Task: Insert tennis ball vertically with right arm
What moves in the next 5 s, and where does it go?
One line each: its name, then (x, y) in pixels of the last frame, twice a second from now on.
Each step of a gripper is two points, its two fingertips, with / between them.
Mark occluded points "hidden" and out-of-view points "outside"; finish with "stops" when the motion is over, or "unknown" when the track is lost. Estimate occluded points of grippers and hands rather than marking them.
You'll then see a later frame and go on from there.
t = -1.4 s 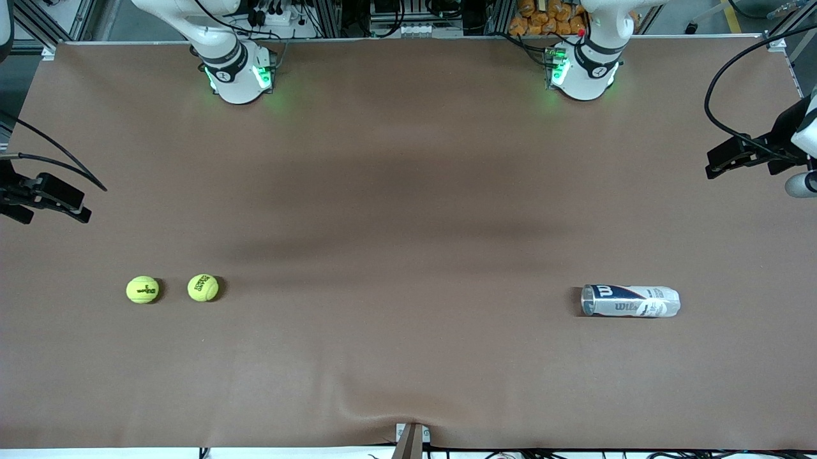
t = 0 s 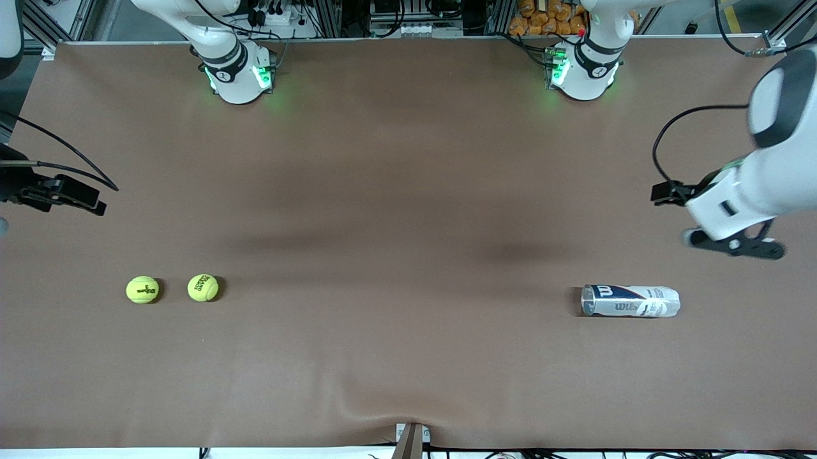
yellow tennis ball: (203, 288) (203, 288) (203, 288) (203, 288) (203, 288) (203, 288) (203, 288) (203, 288) (202, 289) (176, 286) (166, 272)
clear tennis ball can with white label: (631, 301) (631, 301) (631, 301) (631, 301) (631, 301) (631, 301) (631, 302) (623, 303) (586, 301) (510, 296) (444, 292)
robot's left gripper: (658, 202)/(708, 210) (647, 238)/(686, 265) (634, 267)/(656, 301) (614, 282)/(630, 315) (607, 288)/(621, 321) (607, 288)/(621, 321) (610, 296)/(618, 317) (610, 302)/(617, 323) (571, 287)/(580, 310) (504, 291)/(516, 314) (421, 285)/(436, 310)
robot's right gripper: (54, 207)/(104, 211) (111, 233)/(154, 237) (148, 274)/(187, 277) (165, 290)/(202, 288) (173, 288)/(209, 286) (182, 290)/(216, 288) (184, 290)/(218, 288) (186, 290)/(220, 288) (192, 290)/(216, 289) (175, 291)/(200, 290) (127, 266)/(157, 266)

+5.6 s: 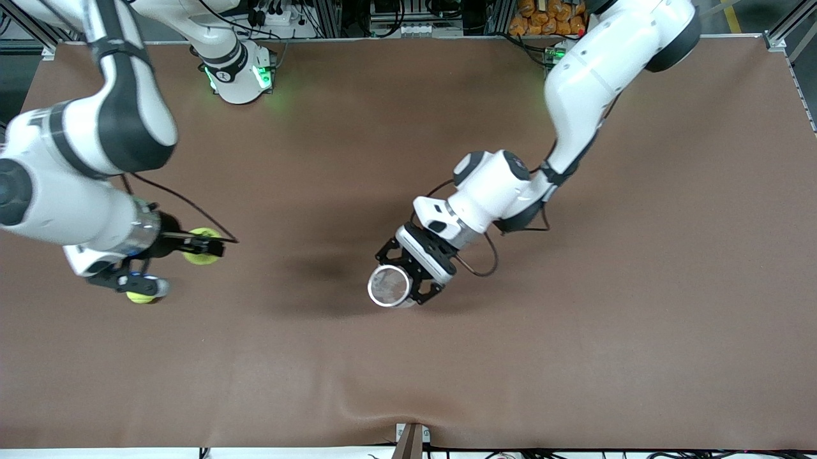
yellow tennis ball: (202, 246) (259, 234) (321, 231) (351, 236) (357, 247) (357, 254) (356, 257) (358, 260) stops
clear tennis ball can with white label: (393, 284) (370, 264) stops
robot's left gripper: (375, 284)/(394, 304) (352, 261)/(369, 278) stops
robot's right gripper: (194, 245)/(223, 251) (249, 232)/(277, 240) (310, 227)/(338, 237) (343, 229)/(369, 240) (348, 242)/(373, 252) (346, 247)/(371, 258) (346, 249)/(371, 260) (342, 246)/(377, 261) (338, 248)/(373, 264) (329, 241)/(365, 255) (315, 237)/(351, 253)

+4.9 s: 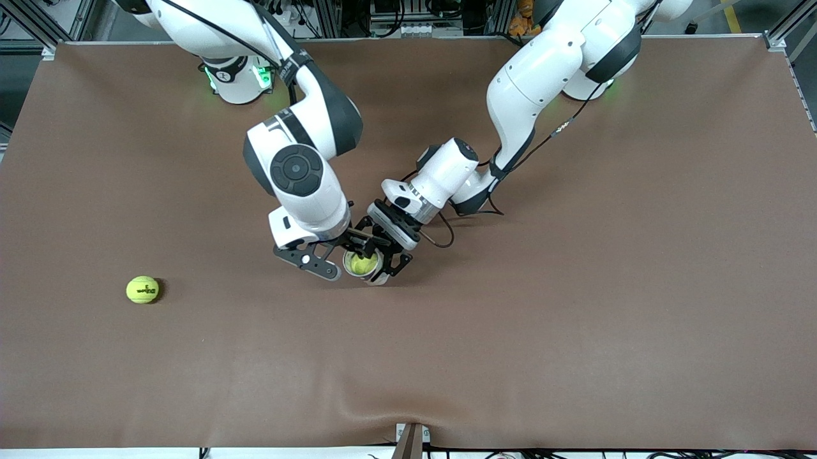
yellow tennis ball: (143, 289) (143, 289) (143, 289) (143, 289) (143, 289) (143, 289) (141, 290) (147, 292) (179, 276) (245, 251) (316, 244)
robot's right gripper: (323, 238)/(359, 253) (218, 249)/(260, 261) (133, 276)/(177, 280) (113, 298)/(154, 297) (109, 297)/(146, 295) (120, 295)/(156, 293) (129, 294)/(156, 292) (136, 300)/(161, 299) (159, 273)/(186, 277) (240, 250)/(266, 259) (315, 238)/(339, 252)

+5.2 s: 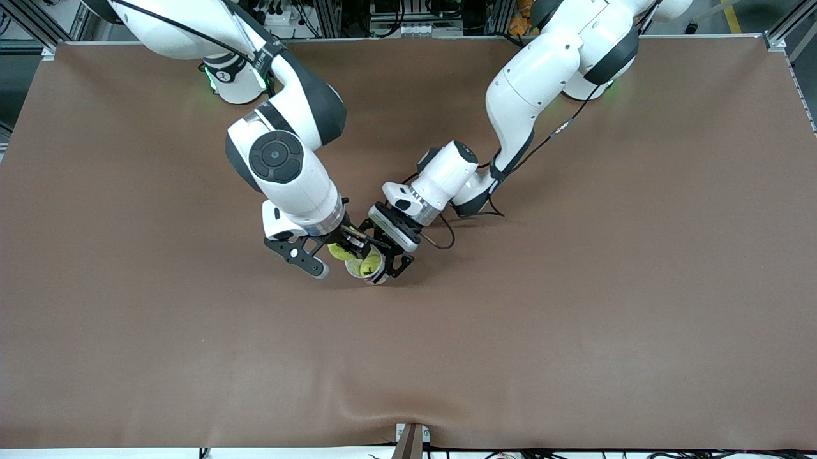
yellow tennis ball: (343, 245) (354, 256) (360, 262) (362, 263) (365, 261) (365, 261) (364, 253) stops
robot's left gripper: (351, 261)/(373, 281) (351, 261)/(373, 281) (351, 261)/(373, 281) (351, 261)/(373, 282) (351, 260)/(374, 282) (350, 256)/(376, 282) (351, 249)/(377, 273) (361, 245)/(387, 268) (372, 236)/(397, 260) (421, 227)/(448, 252) (495, 240)/(528, 263)
robot's right gripper: (335, 240)/(358, 254) (349, 249)/(372, 263) (350, 251)/(373, 264) (343, 248)/(376, 267) (320, 251)/(353, 273) (215, 258)/(253, 277) (94, 254)/(136, 268) (53, 235)/(99, 247) (65, 234)/(113, 244) (66, 230)/(113, 239) (60, 209)/(106, 218)

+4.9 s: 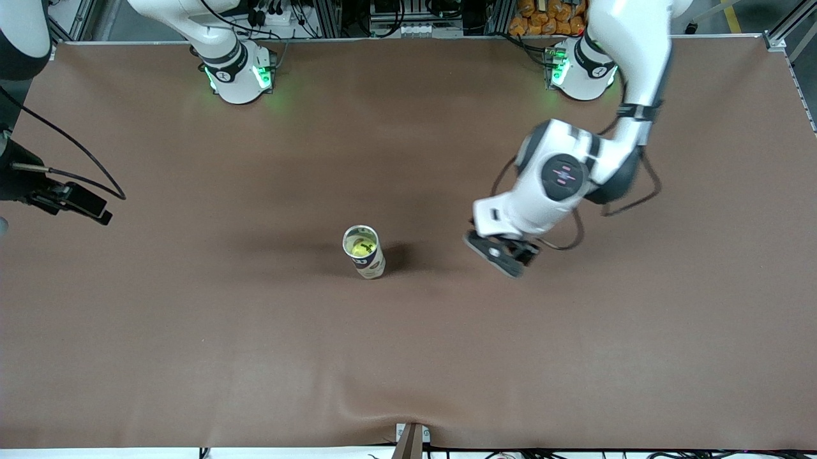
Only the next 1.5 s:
robot's left gripper: (480, 236)/(512, 259) (589, 262)/(630, 276) (633, 229)/(684, 235) (685, 178)/(739, 178)
robot's right gripper: (61, 210)/(107, 219) (58, 209)/(104, 218) (74, 205)/(120, 212) (79, 202)/(126, 209)

